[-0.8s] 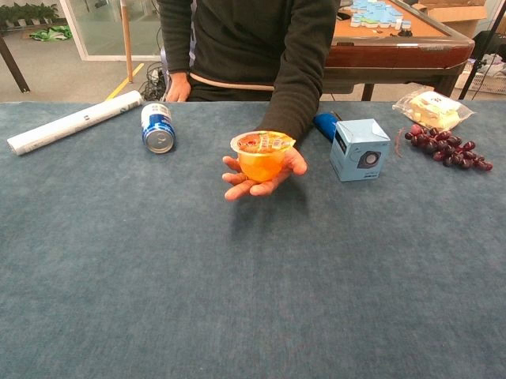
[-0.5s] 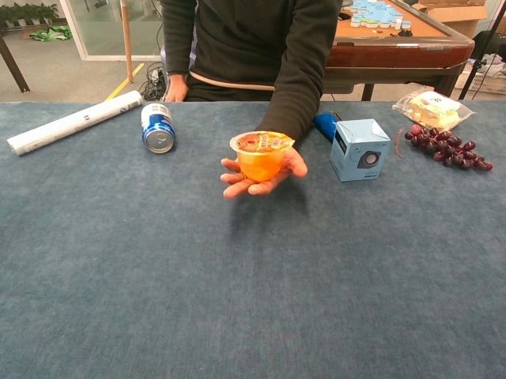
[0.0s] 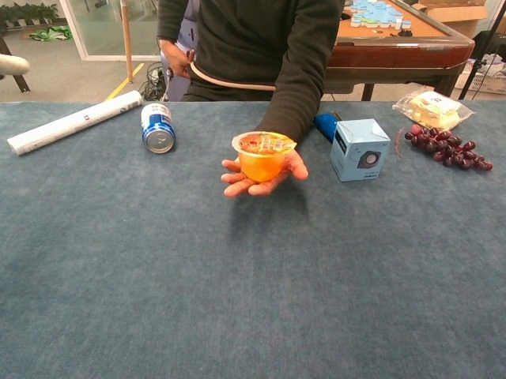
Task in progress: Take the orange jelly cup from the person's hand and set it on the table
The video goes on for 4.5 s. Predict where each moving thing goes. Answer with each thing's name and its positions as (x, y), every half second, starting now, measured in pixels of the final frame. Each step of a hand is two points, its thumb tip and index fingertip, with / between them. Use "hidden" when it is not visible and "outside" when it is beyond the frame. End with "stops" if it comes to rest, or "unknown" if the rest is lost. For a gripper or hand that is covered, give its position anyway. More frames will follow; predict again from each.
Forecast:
orange jelly cup: (263, 156) (263, 156) (261, 155) (262, 155) (260, 156) (226, 133) (186, 135) (155, 169) (149, 182) (146, 183)
white robot hand: (0, 141)/(28, 67) (126, 161)/(182, 80) (201, 156)/(261, 87) (234, 168)/(295, 116) (251, 175)/(291, 144) (221, 153)/(254, 123) (183, 156)/(212, 126) (150, 189)/(189, 153) (134, 168)/(179, 114) (68, 149)/(103, 79)
human hand on the left: (192, 61)/(188, 77) (197, 42)/(197, 52) (198, 35)/(201, 45) (198, 34)/(201, 43) (199, 36)/(202, 46) (199, 36)/(202, 46) (199, 36)/(202, 46) (198, 41)/(197, 50) outside outside
human hand on the right: (303, 176)/(250, 192) (302, 177)/(249, 191) (303, 178)/(248, 192) (304, 178)/(249, 196) (305, 186)/(248, 196) stops

